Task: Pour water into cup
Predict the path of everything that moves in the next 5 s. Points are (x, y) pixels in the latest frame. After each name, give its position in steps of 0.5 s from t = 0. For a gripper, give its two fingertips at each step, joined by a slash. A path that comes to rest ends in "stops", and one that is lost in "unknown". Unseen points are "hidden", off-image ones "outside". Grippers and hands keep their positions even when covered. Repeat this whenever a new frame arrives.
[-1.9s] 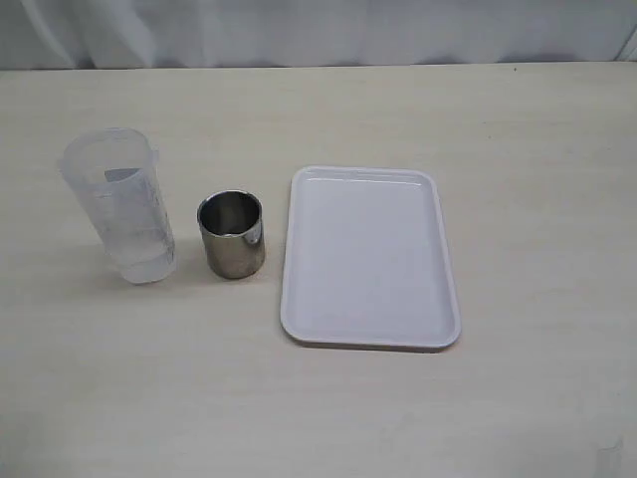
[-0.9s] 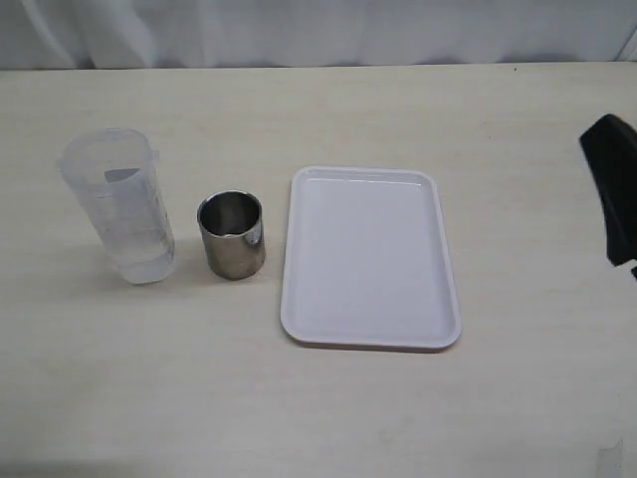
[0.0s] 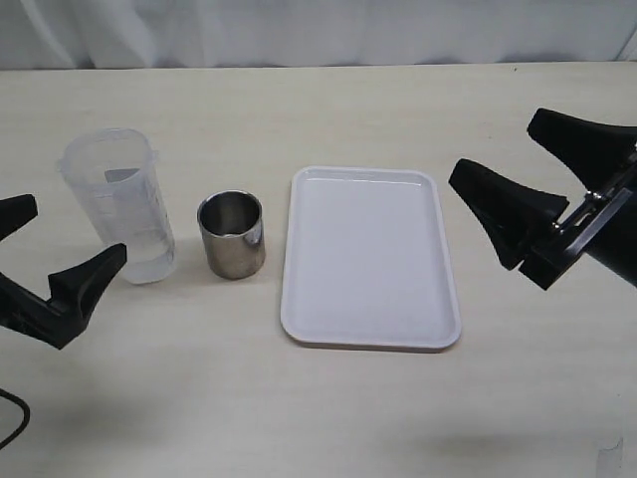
robot's left gripper: (35, 199)/(124, 247) (80, 209)/(153, 254) (97, 173)/(165, 221) (112, 164)/(175, 209) (112, 158)/(176, 203) (125, 165)/(171, 200) stops
robot's right gripper: (455, 165)/(528, 116) (453, 168)/(525, 117) (453, 168)/(525, 118) (453, 169)/(525, 117) (449, 176)/(521, 124) (435, 195)/(502, 137) (293, 230)/(335, 160) (226, 254)/(262, 192) (213, 255)/(248, 196) (210, 255)/(245, 197) (199, 261)/(233, 202)

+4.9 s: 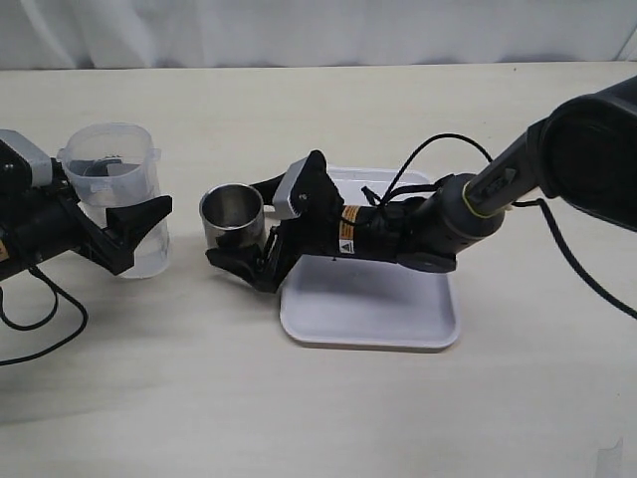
clear plastic pitcher: (119, 200) (119, 200) (119, 200) (119, 200) (120, 199) (121, 173) (127, 143) (152, 142) (170, 150) (175, 154) (175, 151)
stainless steel cup: (234, 227) (232, 228) (232, 228) (236, 219) (226, 235) (222, 241) stops
robot's left gripper: (127, 166)/(172, 201) (127, 166)/(172, 201) (127, 166)/(172, 201) (127, 166)/(172, 201) (127, 166)/(172, 201) (124, 142)/(170, 183) (140, 106)/(181, 157) (167, 112)/(200, 173) (173, 114)/(199, 179) (182, 111)/(201, 178) (182, 106)/(198, 173)
robot's right gripper: (205, 251)/(240, 193) (186, 268)/(219, 205) (189, 248)/(229, 192) (200, 243)/(229, 203) (194, 274)/(213, 224) stops

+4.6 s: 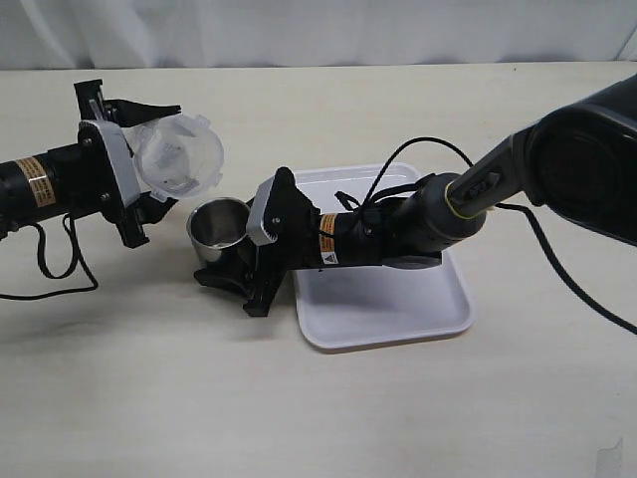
clear plastic pitcher: (175, 154) (175, 151) (175, 147) (175, 146) (175, 148) (183, 155) (184, 156) (183, 153) (181, 146) (182, 141) (184, 136)
robot's left gripper: (182, 110)/(199, 177) (182, 103)/(199, 170) (183, 95)/(200, 163) (183, 96)/(200, 163) (183, 100)/(199, 167) (194, 108)/(206, 174) (195, 109)/(204, 173) (197, 108)/(202, 171) (194, 100)/(198, 162) (199, 93)/(202, 154) (201, 89)/(203, 149)

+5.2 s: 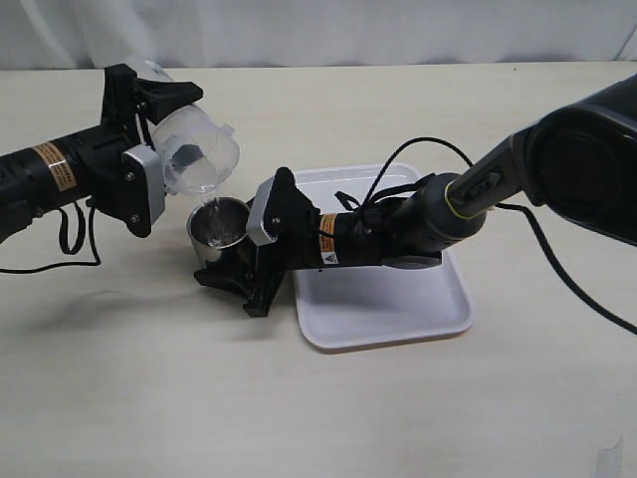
clear plastic pitcher: (185, 134) (186, 130) (187, 126) (188, 125) (189, 126) (185, 117) (157, 99) (124, 79) (99, 68) (107, 86) (106, 88)
robot's left gripper: (202, 90)/(202, 148) (200, 82)/(201, 139) (201, 79)/(201, 136) (201, 80)/(200, 136) (202, 81)/(203, 138) (190, 72)/(211, 139) (134, 45)/(190, 94) (77, 36)/(138, 49) (83, 53)/(138, 59) (89, 61)/(142, 68) (89, 64)/(142, 71)

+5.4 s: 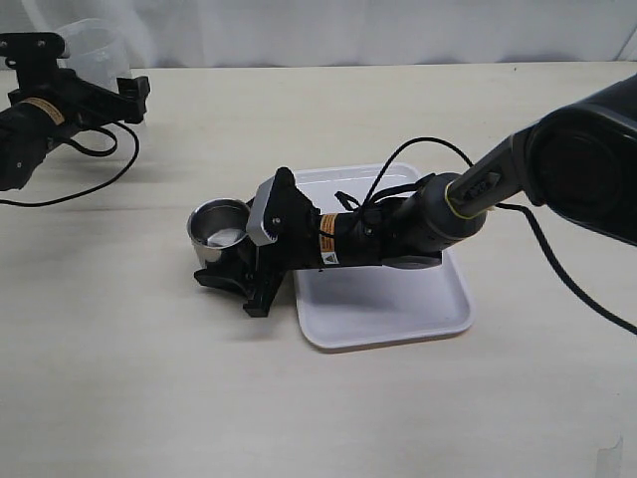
robot's left gripper: (80, 74)/(148, 79) (81, 92)/(151, 101) (41, 100)/(117, 108) outside/(78, 83) outside/(8, 44) outside outside outside outside outside outside

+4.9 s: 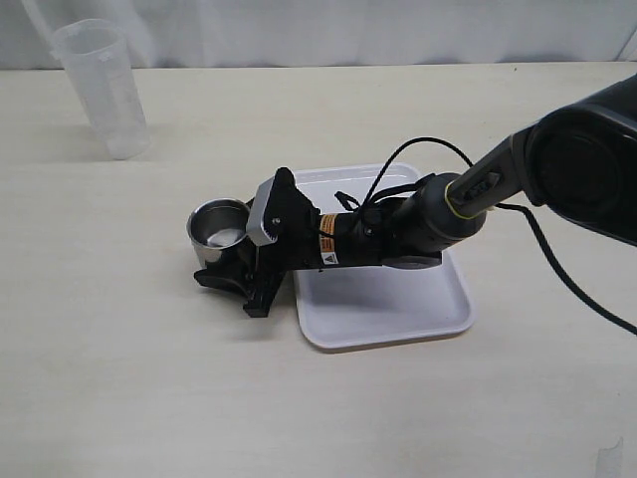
stainless steel cup: (222, 241) (222, 241) (222, 241) (222, 241) (222, 241) (222, 241) (223, 240) (219, 215) (232, 166) (292, 154) (341, 163)
robot's right gripper: (194, 276)/(212, 226) (194, 276)/(212, 226) (194, 276)/(212, 226) (194, 276)/(212, 226) (194, 276)/(212, 226) (194, 276)/(212, 226) (194, 276)/(212, 225) (190, 252)/(210, 201) (201, 191)/(223, 141) (256, 187)/(278, 143) (308, 188)/(331, 147)

